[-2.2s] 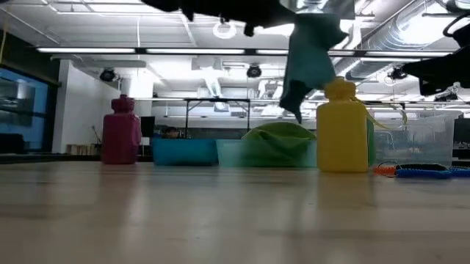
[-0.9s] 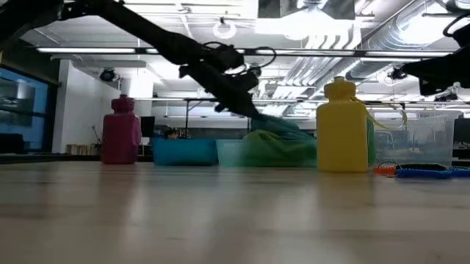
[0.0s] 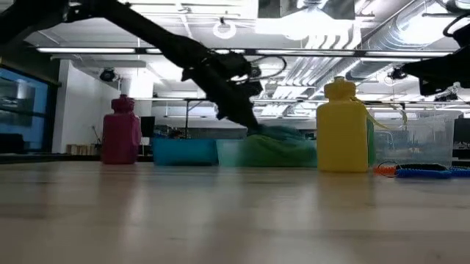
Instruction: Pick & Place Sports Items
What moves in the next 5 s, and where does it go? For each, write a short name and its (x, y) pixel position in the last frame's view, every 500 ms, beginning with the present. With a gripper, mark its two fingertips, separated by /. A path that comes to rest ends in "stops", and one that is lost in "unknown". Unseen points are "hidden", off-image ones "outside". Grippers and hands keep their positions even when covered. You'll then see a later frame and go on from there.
left gripper: (259, 132)/(261, 131) (262, 143)/(265, 141) (269, 135)/(276, 132) (268, 120)/(279, 116) (270, 99)/(280, 92) (283, 78)/(292, 67) (296, 58)/(305, 43) (243, 54)/(251, 43) (184, 58)/(192, 50) (142, 67)/(158, 61) (138, 82)/(152, 77)

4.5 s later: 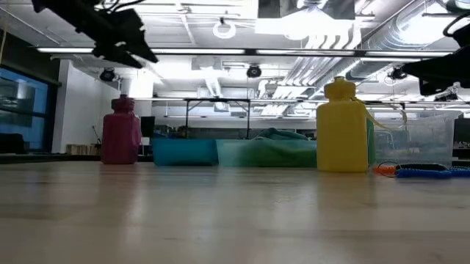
pink water bottle: (121, 132) (121, 132) (121, 132) (122, 130) (122, 128) (123, 125) (134, 115) (147, 104) (178, 100) (235, 107) (292, 114)
left gripper: (142, 67)/(158, 61) (138, 82)/(152, 77) (133, 97)/(147, 94) (131, 103)/(144, 100) (132, 101)/(143, 99) (132, 100)/(141, 98) (145, 89)/(154, 87) (160, 77)/(171, 73) (192, 70)/(204, 65) (246, 72)/(261, 67) (301, 74)/(319, 68)

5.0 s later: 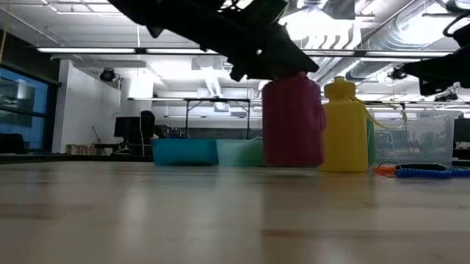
left gripper: (301, 74)/(319, 68) (294, 69)/(318, 60) (288, 64)/(317, 52) (266, 49)/(290, 31) (215, 28)/(220, 5) (147, 51)/(139, 31) (111, 58)/(100, 40) (103, 65)/(88, 49) (101, 68)/(84, 53) (101, 70)/(83, 54) (100, 71)/(81, 56)

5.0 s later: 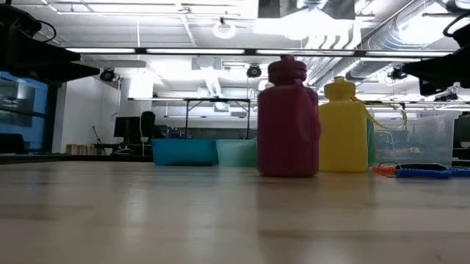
right gripper: (402, 70)/(403, 67) (402, 70)/(403, 67) (401, 70)/(402, 66) (391, 55)/(401, 41) (361, 41)/(377, 18) (327, 33)/(347, 3) (300, 45)/(316, 18) (288, 53)/(297, 34) (277, 61)/(277, 49) (270, 67)/(266, 61) (270, 70)/(269, 66)

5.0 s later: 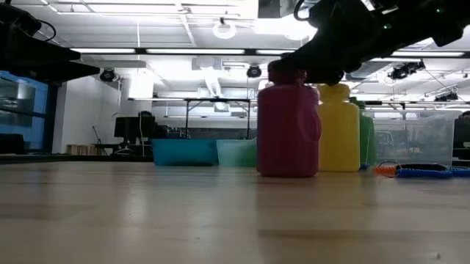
pink water bottle: (289, 120) (294, 78) (303, 43) (315, 25) (333, 20) (362, 44) (371, 68) (369, 94) (368, 112) (363, 125) (360, 129)
right gripper: (270, 70)/(269, 66) (289, 28)/(287, 26) (311, 0)/(311, 0) (335, 0)/(341, 0) (344, 0)/(358, 0) (358, 15)/(376, 16) (363, 43)/(381, 44) (357, 71)/(375, 70) (352, 91)/(370, 90) (352, 102)/(369, 101) (352, 105)/(370, 104)

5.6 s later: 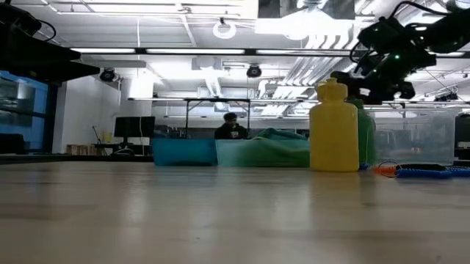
right gripper: (352, 106)/(370, 105) (353, 105)/(372, 105) (351, 103)/(372, 104) (348, 101)/(372, 104) (355, 93)/(382, 96) (361, 85)/(392, 87) (361, 76)/(384, 68) (359, 65)/(371, 46) (374, 70)/(384, 44) (392, 101)/(401, 91) (400, 120)/(405, 122)

